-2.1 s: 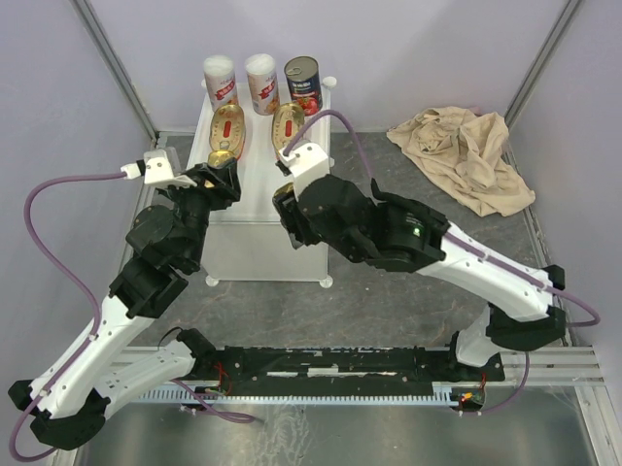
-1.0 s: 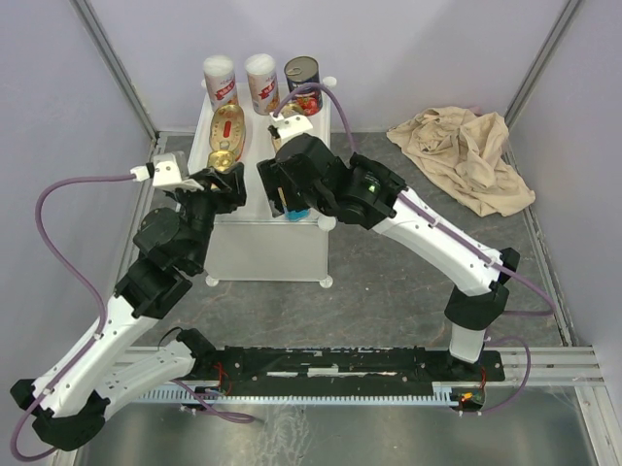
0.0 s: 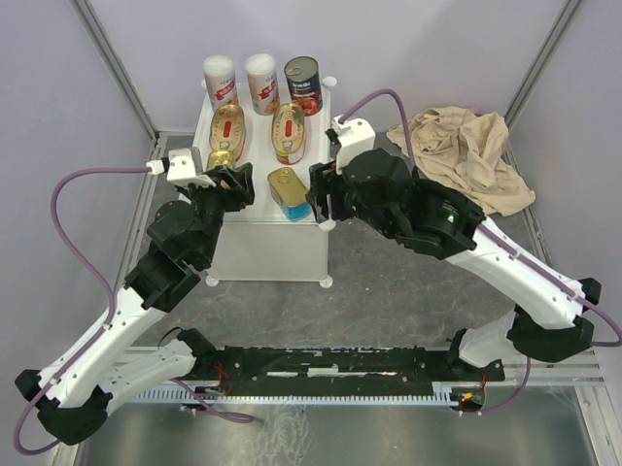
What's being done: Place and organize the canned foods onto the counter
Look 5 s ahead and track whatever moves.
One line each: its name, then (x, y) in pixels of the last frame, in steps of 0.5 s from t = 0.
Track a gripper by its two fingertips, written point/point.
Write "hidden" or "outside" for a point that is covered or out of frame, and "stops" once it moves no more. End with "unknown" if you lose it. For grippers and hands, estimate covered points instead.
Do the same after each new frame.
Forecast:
robot's left gripper: (223, 167)/(249, 164) (239, 168)/(257, 169) (256, 176)/(261, 176) (269, 184)/(269, 184) (273, 187)/(273, 187) (276, 187)/(276, 187) (274, 186)/(274, 186) (271, 184)/(271, 184) (265, 181)/(268, 181) (257, 177)/(261, 177) (237, 168)/(257, 170)
robot's right gripper: (308, 194)/(336, 183) (328, 191)/(333, 189) (317, 194)/(320, 193) (313, 198)/(316, 197) (310, 202)/(313, 201) (309, 204)/(312, 202) (305, 205)/(308, 204) (301, 203)/(304, 202) (302, 201)/(306, 199) (307, 202)/(314, 199) (301, 218)/(324, 207)

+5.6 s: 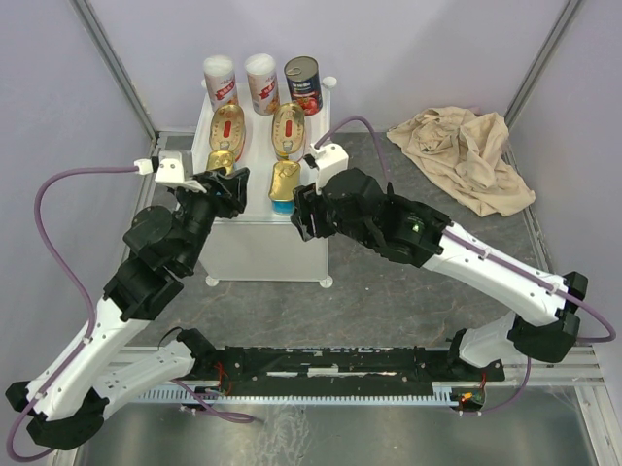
robot's left gripper: (225, 167)/(247, 168) (221, 169)/(243, 169) (220, 168)/(243, 168) (220, 168)/(242, 168) (219, 168)/(242, 168) (203, 161)/(229, 157) (236, 139)/(263, 141) (267, 143)/(291, 151) (211, 128)/(246, 126) (120, 128)/(149, 108) (99, 188)/(119, 164)
robot's right gripper: (292, 217)/(315, 206) (289, 211)/(312, 200) (287, 205)/(310, 194) (289, 199)/(311, 189) (288, 197)/(310, 187) (305, 198)/(329, 187) (386, 184)/(422, 181) (419, 212)/(457, 214) (414, 209)/(450, 213) (407, 203)/(443, 208) (404, 199)/(438, 205)

